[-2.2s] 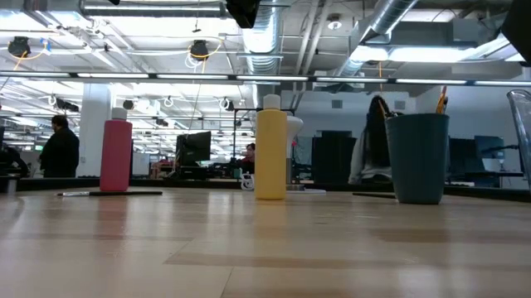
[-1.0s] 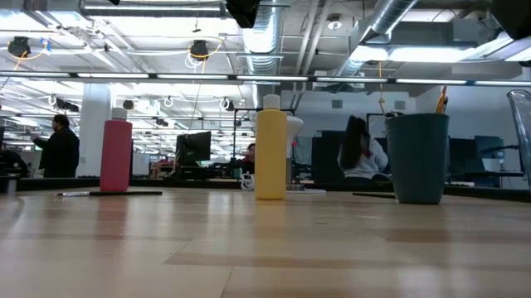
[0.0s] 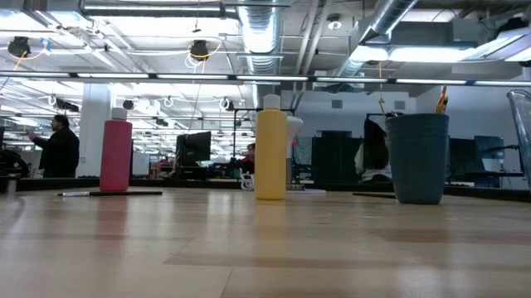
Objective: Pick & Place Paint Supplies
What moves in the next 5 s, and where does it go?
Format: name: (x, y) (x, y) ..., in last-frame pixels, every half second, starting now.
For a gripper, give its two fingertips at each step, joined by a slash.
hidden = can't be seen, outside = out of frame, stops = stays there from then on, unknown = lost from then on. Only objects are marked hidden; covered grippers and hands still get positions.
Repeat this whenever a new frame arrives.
robot's left gripper: outside outside outside (134, 56)/(133, 41) (72, 165)/(71, 166) (75, 179)/(76, 178) (63, 197)/(64, 197) (58, 204)/(57, 208) (54, 207)/(53, 207) (47, 208)/(47, 208) (46, 206)/(46, 206)
robot's right gripper: outside outside outside outside (257, 10)/(256, 13) (257, 17)/(256, 20) (259, 28)/(258, 31) (258, 26)/(258, 29) (259, 27)/(258, 29) (238, 57)/(238, 59) (197, 107)/(198, 109)

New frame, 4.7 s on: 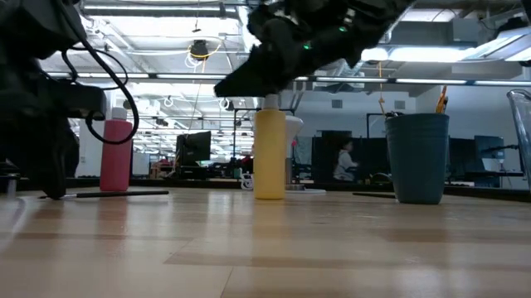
black paintbrush: (105, 195) (111, 184) (123, 169) (148, 137) hidden hidden hidden hidden (234, 0) stops
robot's left gripper: (41, 209)/(41, 209) (47, 205)/(47, 205) (85, 181)/(85, 181) (108, 148)/(108, 148) (159, 38)/(159, 38) (184, 2)/(184, 2) outside outside (231, 1)/(231, 1) (233, 6)/(233, 6) (233, 6)/(233, 6)
robot's right gripper: (215, 92)/(215, 94) (201, 106)/(202, 108) (200, 84)/(200, 86) (219, 4)/(217, 9) outside outside outside outside outside outside outside

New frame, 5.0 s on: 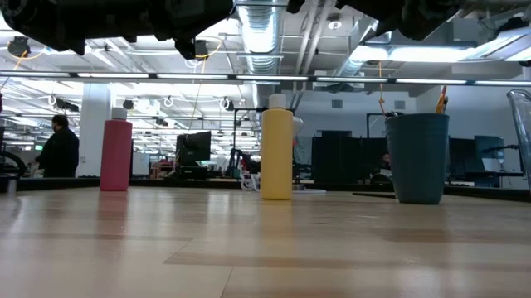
black paintbrush: (236, 0) (236, 0) (237, 0) (248, 3) (261, 2) (272, 1) (275, 0) hidden hidden hidden (264, 0)
robot's left gripper: (233, 6)/(233, 6) (234, 8)/(234, 8) (234, 13)/(234, 12) (233, 36)/(231, 13) (233, 35)/(230, 12) outside outside outside (210, 38)/outside (253, 12)/outside outside

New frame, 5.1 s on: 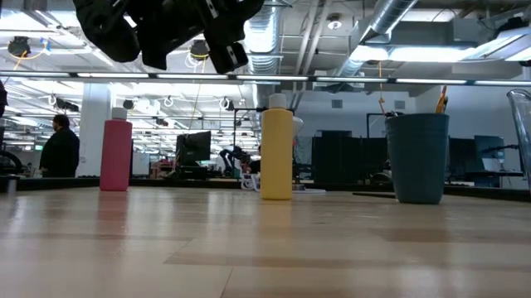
black paintbrush: (264, 0) (270, 0) (272, 0) (274, 0) hidden hidden (232, 0) (216, 0) (189, 0) hidden (244, 0)
robot's left gripper: outside outside (274, 7)/outside (278, 11)/outside outside outside outside outside outside outside outside

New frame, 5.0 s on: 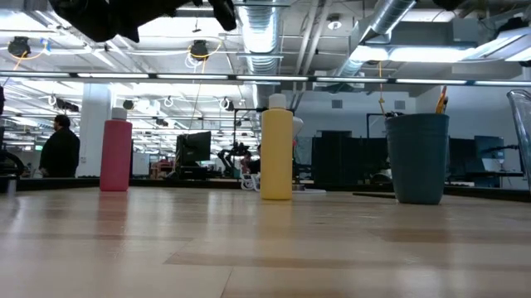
black paintbrush: (244, 0) (245, 0) (245, 0) (244, 2) (239, 15) (222, 27) (221, 23) (219, 17) stops
robot's left gripper: outside outside outside outside (257, 5)/(257, 5) (234, 20)/(234, 20) (235, 7)/(235, 7) outside stops

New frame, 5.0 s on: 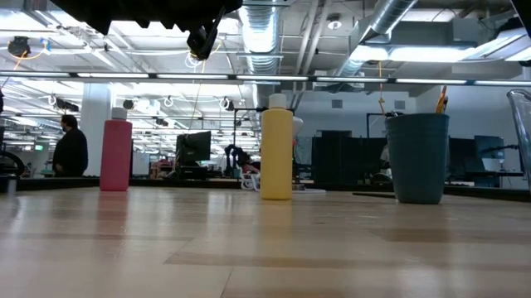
robot's right gripper: outside outside outside outside outside outside outside outside outside outside outside/(241, 7)

